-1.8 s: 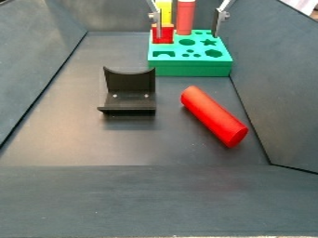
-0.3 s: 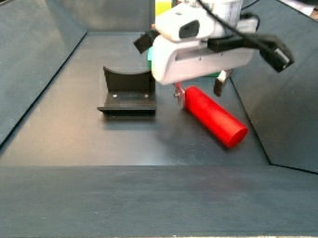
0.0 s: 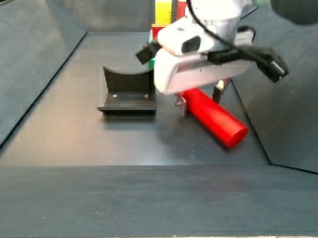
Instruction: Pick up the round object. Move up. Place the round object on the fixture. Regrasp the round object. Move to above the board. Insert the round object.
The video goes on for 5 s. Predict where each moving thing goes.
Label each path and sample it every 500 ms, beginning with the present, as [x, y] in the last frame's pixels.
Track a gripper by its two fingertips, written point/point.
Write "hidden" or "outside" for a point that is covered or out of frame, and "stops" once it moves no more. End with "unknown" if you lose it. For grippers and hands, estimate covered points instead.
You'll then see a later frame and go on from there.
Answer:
red cylinder: [214, 116] [214, 117] [213, 116] [214, 112] [218, 95] [221, 74] [215, 50] [208, 25] [188, 11] [170, 7] [155, 17]
gripper: [184, 113]/[213, 103] [192, 113]/[205, 108] [190, 111]/[203, 107] [190, 108]/[203, 104] [191, 93]/[205, 88] [193, 74]/[208, 70] [197, 50]/[213, 47] [186, 24]/[205, 23] [172, 10]/[192, 11] [155, 4]/[175, 4] [143, 15]/[161, 16]

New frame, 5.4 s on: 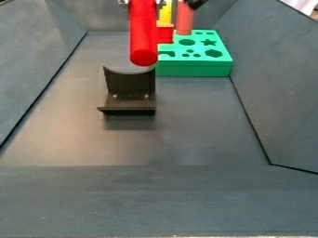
red cylinder: [143, 27] [136, 29] [133, 36] [132, 56] [131, 68] [130, 71] stops
gripper: [134, 16]/[151, 16] [125, 14]/[142, 14] [123, 13]/[140, 12] [124, 39]/[141, 39] [118, 56]/[146, 57] [111, 37]/[148, 38] [107, 8]/[147, 10] outside outside stops

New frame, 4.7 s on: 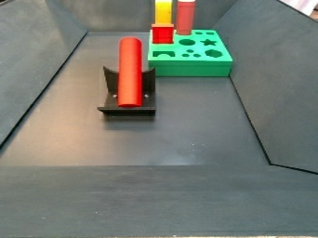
red cylinder: [130, 72] [130, 72] [130, 72] [130, 72] [130, 72] [130, 72] [129, 72] [131, 47] [134, 23] [138, 1] [153, 0]
gripper: outside outside outside outside [104, 10]/[145, 7] [108, 41]/[146, 38] [121, 58]/[137, 57] [123, 34]/[140, 34] [126, 1]/[145, 2] outside outside

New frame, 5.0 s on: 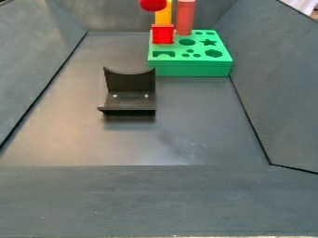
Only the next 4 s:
red cylinder: [153, 0] hidden hidden hidden [187, 2] [186, 8] [189, 17] [190, 20] [190, 26]
gripper: outside outside outside outside outside outside outside [185, 0]/[198, 1] [185, 11]/[197, 12]

